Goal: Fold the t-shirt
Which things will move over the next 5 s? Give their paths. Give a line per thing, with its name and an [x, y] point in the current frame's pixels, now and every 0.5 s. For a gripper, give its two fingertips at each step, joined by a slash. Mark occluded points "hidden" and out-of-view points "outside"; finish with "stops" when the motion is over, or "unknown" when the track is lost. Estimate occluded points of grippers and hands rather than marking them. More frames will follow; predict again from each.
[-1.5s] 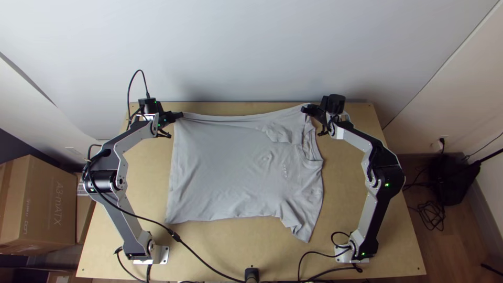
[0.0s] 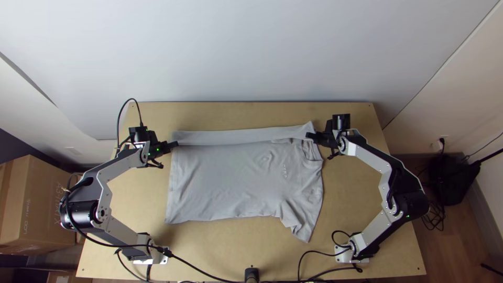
robot's left gripper: [163, 148]/[178, 143] [164, 154]/[181, 150] [152, 157]/[170, 152] [143, 158]/[163, 156] [141, 160]/[162, 158] [150, 175]/[170, 176] [153, 206]/[171, 220] [156, 215]/[173, 229] [162, 214]/[177, 228] [155, 211]/[170, 223] [160, 193]/[175, 206]
robot's right gripper: [306, 134]/[323, 138] [306, 146]/[324, 151] [321, 149]/[341, 154] [314, 197]/[335, 202] [308, 210]/[329, 214] [302, 212]/[322, 214] [301, 212]/[321, 214] [300, 213]/[320, 214] [300, 212]/[320, 214] [314, 203]/[335, 206] [312, 191]/[333, 192]

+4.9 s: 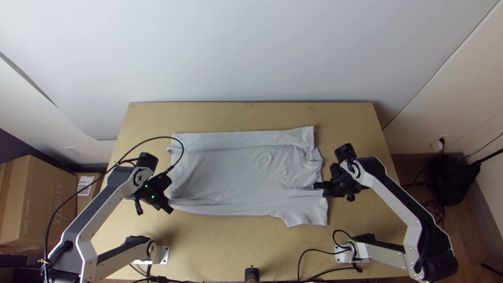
light grey t-shirt: [249, 175] [247, 166] [246, 158] [244, 151] [245, 150] [245, 149] [245, 149] [245, 149] [246, 149] [239, 150] [221, 152]
robot's left gripper: [159, 200]/[174, 213] [157, 184]/[173, 196] [158, 154]/[174, 165] [162, 141]/[178, 150] [167, 138]/[182, 146] [164, 137]/[180, 137] [160, 141]/[170, 134] [163, 151]/[172, 143] [178, 149]/[187, 143] [191, 148]/[201, 143] [160, 157]/[171, 150]
robot's right gripper: [313, 195]/[333, 197] [313, 173]/[334, 176] [310, 148]/[329, 151] [304, 136]/[323, 139] [302, 135]/[319, 138] [314, 130]/[332, 134] [321, 99]/[331, 113] [329, 89]/[333, 107] stops

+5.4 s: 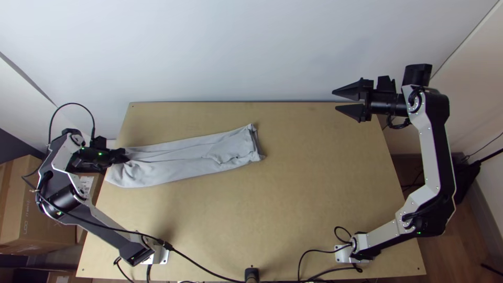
light grey t-shirt: [186, 157] [188, 156] [200, 153] [218, 151] [225, 149] stops
robot's left gripper: [123, 162]/[137, 155] [124, 145]/[146, 150] [155, 128]/[177, 139] [197, 119]/[214, 134] [225, 129]/[239, 144] [256, 111]/[271, 128] [189, 61]/[220, 75] [131, 65]/[167, 74] [122, 65]/[158, 72] [118, 65]/[154, 71] [121, 70]/[156, 76]
robot's right gripper: [331, 90]/[335, 107] [332, 98]/[336, 114] [340, 109]/[344, 124] [336, 125]/[341, 139] [325, 145]/[333, 157] [304, 160]/[316, 168] [266, 134]/[284, 139] [241, 132]/[259, 134] [236, 142]/[254, 145] [241, 162]/[258, 164] [250, 150]/[266, 152]

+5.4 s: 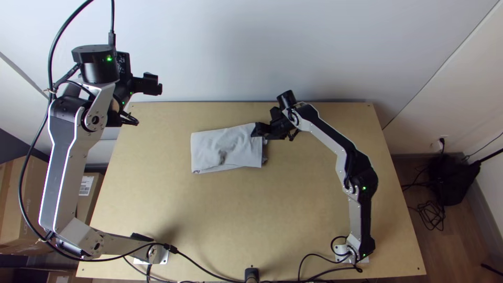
light grey t-shirt: [227, 149] [227, 149] [234, 147] [274, 130] [323, 125] [349, 127] [354, 128] stops
robot's left gripper: [115, 67]/[151, 73] [109, 67]/[146, 72] [108, 67]/[145, 72] [107, 68]/[144, 73] [111, 66]/[148, 72] [117, 64]/[154, 71] [113, 62]/[151, 68] [69, 84]/[112, 83] [50, 141]/[94, 142] [84, 162]/[120, 160] [131, 163]/[160, 165]
robot's right gripper: [250, 135]/[265, 138] [246, 136]/[261, 138] [240, 139]/[255, 142] [284, 122]/[297, 129] [345, 120]/[355, 131] [371, 126]/[380, 139] [430, 83]/[451, 93] [463, 36]/outside [439, 94]/[486, 97] [399, 140]/[439, 141] [359, 163]/[387, 163]

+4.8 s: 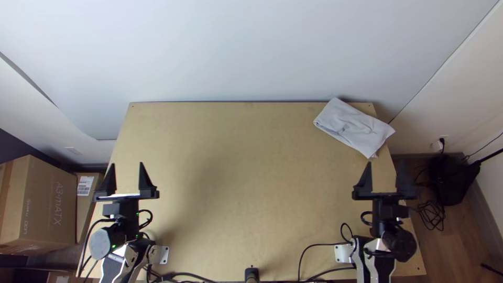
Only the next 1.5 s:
robot's left gripper: [114, 161]/[146, 161] [143, 165]/[170, 170] [149, 169]/[175, 174] [149, 169]/[175, 174]
robot's right gripper: [370, 160]/[402, 159] [345, 169]/[368, 170] stops

